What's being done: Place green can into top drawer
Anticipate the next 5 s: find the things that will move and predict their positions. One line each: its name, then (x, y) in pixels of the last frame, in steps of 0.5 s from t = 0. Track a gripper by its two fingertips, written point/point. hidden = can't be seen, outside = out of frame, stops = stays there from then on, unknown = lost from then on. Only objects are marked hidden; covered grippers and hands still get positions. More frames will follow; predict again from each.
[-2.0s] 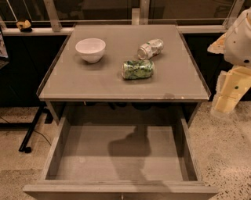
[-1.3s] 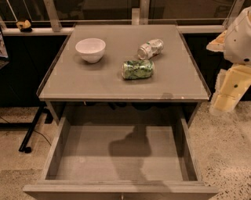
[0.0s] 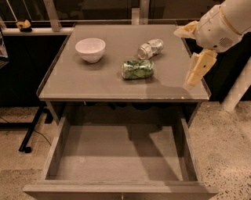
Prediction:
robot gripper with yellow fingers: (175, 33)/(188, 87) (172, 31)/(185, 84) (168, 30)/(181, 81) (164, 30)/(178, 77) (159, 30)/(174, 73) (156, 35)/(170, 76) (156, 36)/(169, 77) (149, 39)/(161, 77) (144, 42)/(156, 78) (141, 45)/(153, 80) (139, 48)/(151, 81)

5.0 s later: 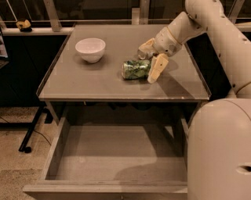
green can: (138, 70) (138, 70) (138, 70) (138, 70) (138, 70) (138, 70) (138, 70) (141, 71) (144, 73) (148, 78) (151, 84)
robot gripper with yellow fingers: (139, 48)/(151, 81) (138, 51)/(149, 83) (138, 55)/(148, 85) (137, 59)/(143, 82) (138, 62)/(141, 79) (138, 62)/(141, 78) (138, 62)/(141, 78) (142, 63)/(145, 80) (145, 65)/(149, 83) (149, 69)/(154, 89) (152, 74)/(157, 96)

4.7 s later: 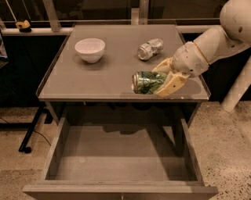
green can: (151, 83) (151, 85) (152, 92) (154, 101) (156, 109) (159, 115) (159, 119) (158, 123) (159, 128) (161, 132) (159, 134)
robot gripper with yellow fingers: (152, 73)/(157, 95) (151, 75)/(157, 97) (153, 82)/(157, 105) (155, 91)/(159, 115) (158, 99)/(160, 123) (161, 106)/(162, 128) (161, 110)/(161, 131) (160, 115)/(160, 136) (161, 121)/(160, 140) (162, 125)/(160, 144) (162, 128)/(159, 146)

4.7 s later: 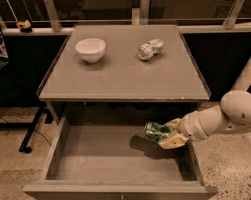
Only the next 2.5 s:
green can: (161, 133) (159, 135) (156, 137) (154, 139) stops
robot gripper with yellow fingers: (163, 127)/(160, 145) (161, 129)/(159, 147) (159, 131)/(157, 148) (158, 133)/(155, 150) stops

